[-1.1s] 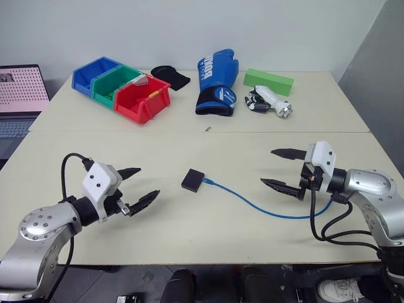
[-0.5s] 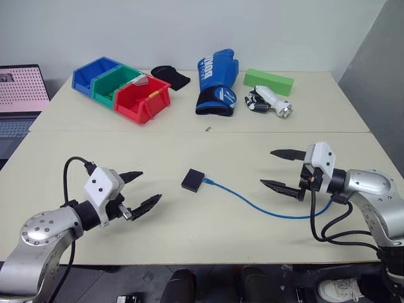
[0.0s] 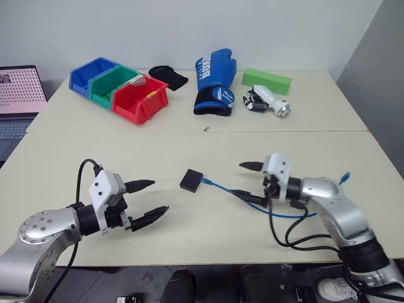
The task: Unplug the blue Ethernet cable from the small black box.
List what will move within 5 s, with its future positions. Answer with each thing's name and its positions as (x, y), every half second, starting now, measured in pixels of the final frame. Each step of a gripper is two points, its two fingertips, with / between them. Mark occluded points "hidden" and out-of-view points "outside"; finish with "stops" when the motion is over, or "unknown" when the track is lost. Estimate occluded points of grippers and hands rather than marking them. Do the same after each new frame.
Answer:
small black box: (193, 181) (193, 181) (193, 180) (187, 175) (182, 172) (181, 174) (183, 180) (188, 185) stops
blue Ethernet cable: (280, 212) (280, 212) (281, 212) (277, 203) (272, 194) (272, 193) (274, 196) (279, 201) (280, 202) (280, 202) (283, 205)
left gripper: (155, 182)/(169, 206) (147, 184)/(160, 207) (142, 180)/(156, 200) (159, 176)/(170, 189) (178, 175)/(183, 182) (179, 176)/(182, 181) (181, 181)/(184, 185) (185, 185)/(188, 191) stops
right gripper: (239, 165)/(229, 190) (215, 170)/(206, 191) (207, 176)/(204, 185) (203, 168)/(202, 173) (198, 161)/(198, 167) (197, 161)/(198, 167) (201, 161)/(203, 177) (206, 162)/(207, 189) (204, 168)/(199, 188) (205, 170)/(200, 186) (207, 175)/(206, 182)

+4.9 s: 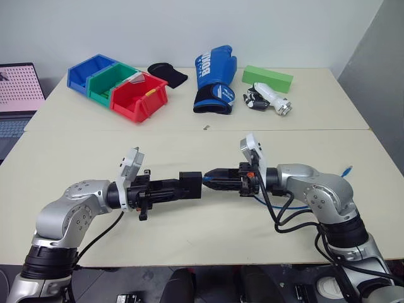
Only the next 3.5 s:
small black box: (190, 185) (182, 180) (173, 173) (168, 160) (145, 149) (134, 150) stops
blue Ethernet cable: (281, 204) (293, 210) (306, 209) (318, 203) stops
left gripper: (187, 185)/(189, 191) (179, 181)/(181, 187) (170, 174)/(174, 180) (167, 162)/(171, 165) (142, 150)/(148, 154) (129, 151)/(140, 154) (116, 155)/(139, 161) (107, 155)/(131, 166)
right gripper: (204, 175)/(203, 182) (221, 174)/(220, 180) (242, 162)/(242, 165) (263, 144)/(263, 146) (227, 141)/(222, 155) (212, 144)/(205, 163) (234, 146)/(227, 163) (266, 147)/(259, 162)

